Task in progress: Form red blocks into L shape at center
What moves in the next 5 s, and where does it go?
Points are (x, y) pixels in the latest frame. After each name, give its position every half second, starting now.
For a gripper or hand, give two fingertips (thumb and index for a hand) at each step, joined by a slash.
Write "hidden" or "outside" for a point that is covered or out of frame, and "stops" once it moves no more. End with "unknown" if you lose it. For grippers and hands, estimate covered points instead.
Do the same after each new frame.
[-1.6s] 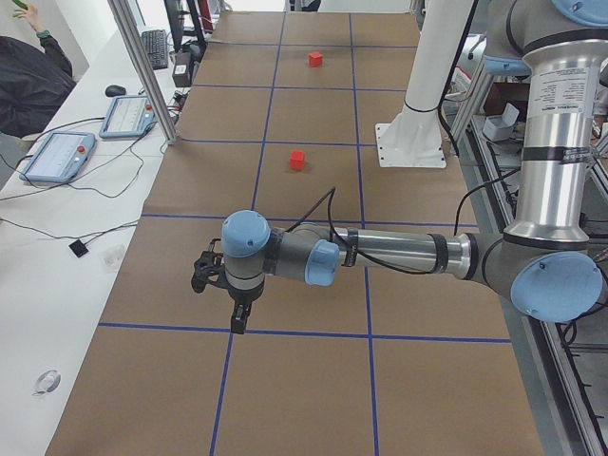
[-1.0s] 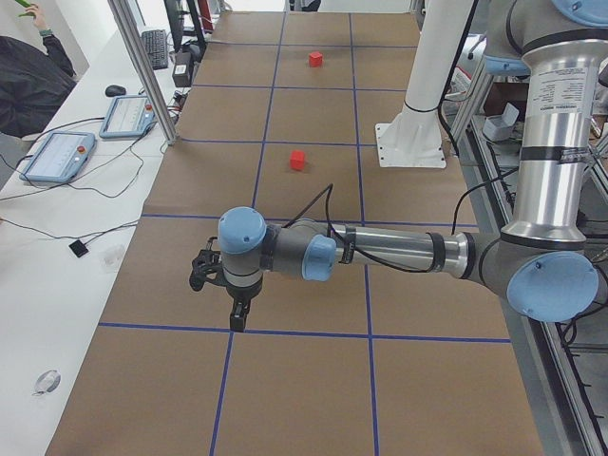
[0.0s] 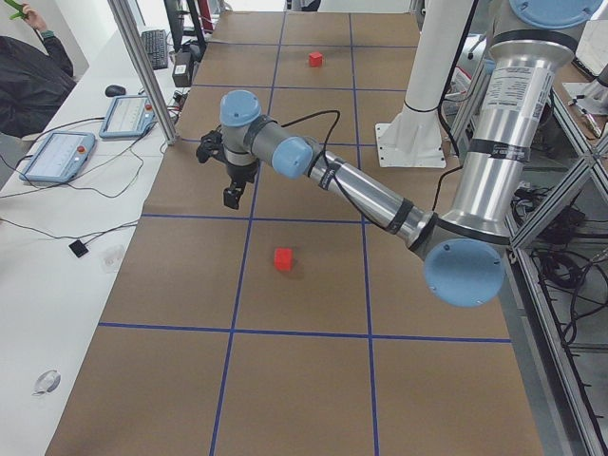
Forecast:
red cube: hidden hidden (297, 161) (297, 161) (297, 161) (297, 161) (297, 161) (293, 154) (284, 146) (267, 131) (267, 133)
robot's left gripper: (235, 208)/(250, 184) (270, 157)/(273, 135) (291, 148)/(294, 131) (289, 156)/(293, 140) (289, 160)/(293, 145) (292, 164)/(295, 149) (296, 164)/(299, 150) (296, 164)/(297, 155) (283, 147)/(283, 138) (265, 135)/(265, 127) (264, 138)/(265, 130)

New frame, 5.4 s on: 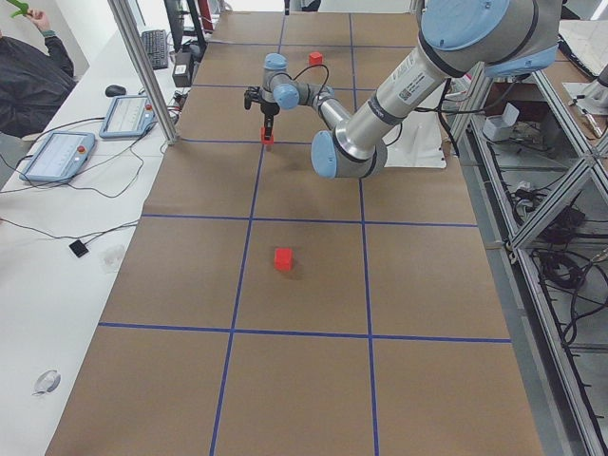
robot's left gripper: (266, 140)/(267, 132) (271, 140)/(271, 132) (273, 141)/(274, 133) (271, 139)/(272, 127) (251, 127)/(251, 111) (243, 123)/(243, 107) (242, 124)/(242, 108) (243, 128)/(243, 112) (243, 131)/(243, 115) (244, 136)/(243, 120) (244, 140)/(243, 124)
robot's right gripper: (287, 16)/(288, 9) (287, 16)/(288, 9) (287, 16)/(288, 9) (287, 16)/(287, 9) (287, 18)/(286, 11) (300, 32)/(296, 26) (315, 42)/(307, 36) (319, 52)/(311, 46) (321, 57)/(312, 50) (322, 61)/(314, 54) (320, 62)/(312, 56)

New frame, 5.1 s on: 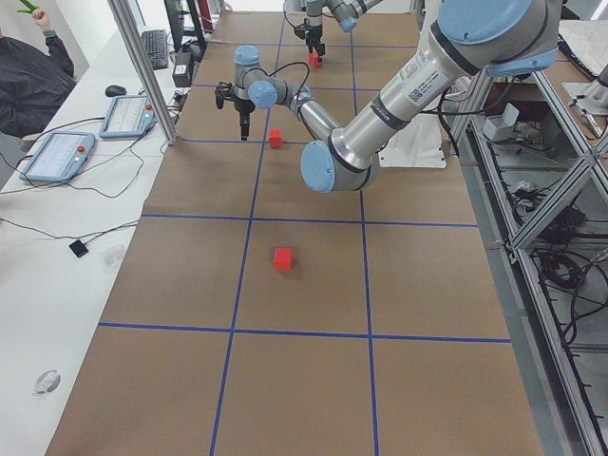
red cube: (315, 59) (315, 60) (316, 58) (310, 63) (302, 69) (293, 76) (295, 102) (295, 116) (293, 123) (291, 129) (289, 132)
robot's left gripper: (244, 140)/(243, 124) (244, 141)/(243, 125) (244, 141)/(243, 125) (243, 141)/(243, 125) (238, 148)/(240, 132) (223, 170)/(228, 153) (204, 200)/(213, 181) (202, 209)/(212, 189) stops
robot's right gripper: (320, 63)/(311, 56) (317, 64)/(310, 58) (317, 63)/(312, 59) (316, 56)/(311, 52) (297, 55)/(293, 52) (290, 78)/(288, 72) (296, 109)/(295, 103) (294, 129)/(295, 122) (291, 136)/(291, 129) stops

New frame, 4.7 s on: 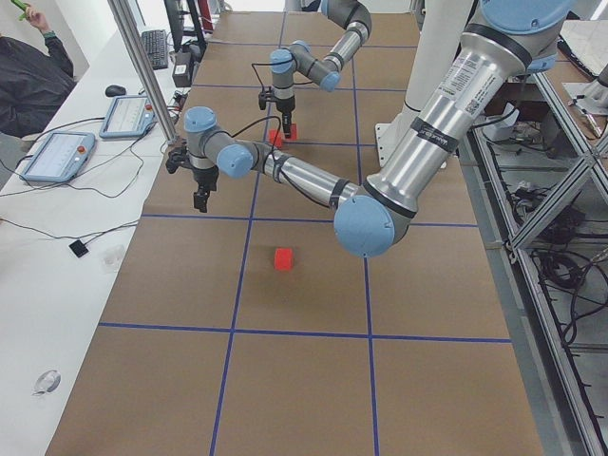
person's hand: (29, 9)/(24, 14) (31, 9)/(25, 14) (33, 9)/(26, 13) (34, 9)/(28, 13) (37, 8)/(30, 11) (39, 6)/(32, 10) (40, 5)/(34, 9) (41, 6)/(35, 9) stops

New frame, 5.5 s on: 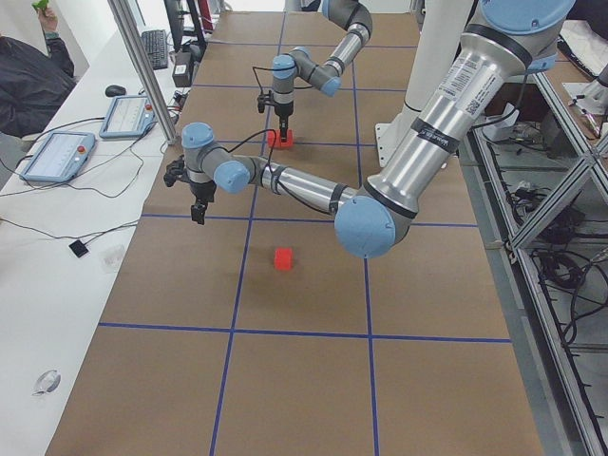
person's hand: (44, 10)/(38, 11) (47, 15)/(41, 17) (50, 24)/(43, 26) (53, 35)/(46, 37) (53, 47)/(46, 48) (51, 59)/(43, 60) (52, 59)/(44, 61) (53, 58)/(46, 62) (54, 57)/(48, 62) (55, 39)/(49, 42) (55, 20)/(50, 22)
robot's left gripper: (201, 223)/(211, 203) (201, 223)/(211, 203) (200, 222)/(210, 202) (203, 226)/(211, 206) (223, 257)/(229, 234) (247, 265)/(248, 240) (259, 249)/(260, 226) (263, 250)/(267, 227) (265, 257)/(269, 235) (268, 263)/(271, 240) (271, 266)/(274, 243)
robot's right gripper: (284, 142)/(284, 133) (283, 141)/(283, 131) (276, 130)/(278, 119) (266, 109)/(270, 98) (256, 97)/(261, 87) (253, 92)/(258, 81) (253, 92)/(259, 81) (255, 94)/(260, 83) (258, 97)/(263, 85) (260, 99)/(265, 88) (263, 103)/(267, 91)

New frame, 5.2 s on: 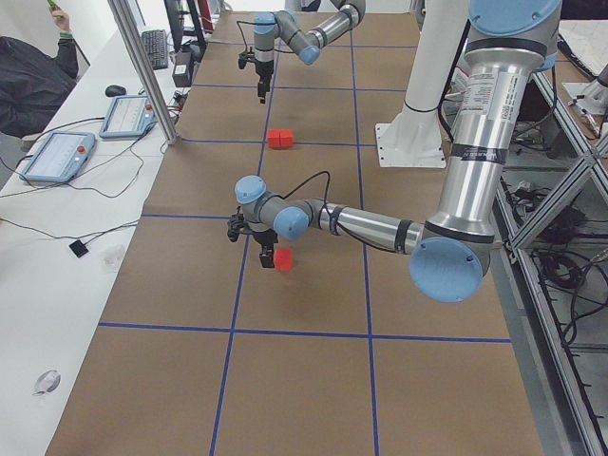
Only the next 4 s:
red cube: (283, 258) (283, 258) (283, 258) (280, 250) (270, 219) (259, 187) (258, 172) (261, 162) (264, 152)
robot's left gripper: (271, 267)/(275, 244) (274, 266)/(278, 244) (277, 269)/(280, 248) (275, 262)/(278, 249) (267, 230)/(268, 218) (257, 192)/(251, 183) (250, 178)/(238, 173) (256, 167)/(243, 166) (269, 155)/(256, 154)
robot's right gripper: (263, 104)/(267, 92) (263, 104)/(267, 93) (263, 104)/(267, 93) (263, 103)/(267, 92) (257, 97)/(262, 86) (250, 80)/(253, 69) (248, 53)/(251, 45) (253, 42)/(255, 33) (254, 39)/(255, 31)

